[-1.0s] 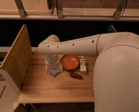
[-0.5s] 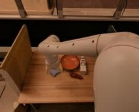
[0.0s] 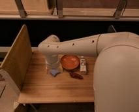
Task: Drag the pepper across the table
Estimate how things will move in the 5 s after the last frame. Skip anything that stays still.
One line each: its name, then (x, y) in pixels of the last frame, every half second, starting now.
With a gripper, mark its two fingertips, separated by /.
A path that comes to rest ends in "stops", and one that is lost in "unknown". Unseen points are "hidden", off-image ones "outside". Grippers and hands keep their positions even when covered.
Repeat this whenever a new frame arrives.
robot's right gripper: (49, 74)/(62, 72) (49, 74)/(62, 72) (49, 74)/(62, 72) (56, 69)/(69, 67) (60, 68)/(73, 66) (62, 71)/(75, 68) (68, 72)/(79, 70) (66, 76)/(76, 73) (68, 78)/(78, 74) (72, 80)/(80, 73) (70, 81)/(77, 74)

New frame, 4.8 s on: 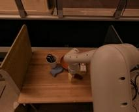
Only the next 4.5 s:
dark red pepper: (76, 76) (75, 78) (78, 78) (81, 79) (84, 81) (86, 82) (86, 83) (92, 85) hidden hidden
robot's right gripper: (71, 81)/(78, 74) (70, 82)/(77, 75) (73, 80)/(75, 78) (76, 78)/(76, 78) (85, 80)/(86, 80) (85, 80)/(86, 80) (86, 82)/(87, 82) (92, 85)/(92, 84) (97, 85)/(98, 85) (97, 85)/(101, 84)

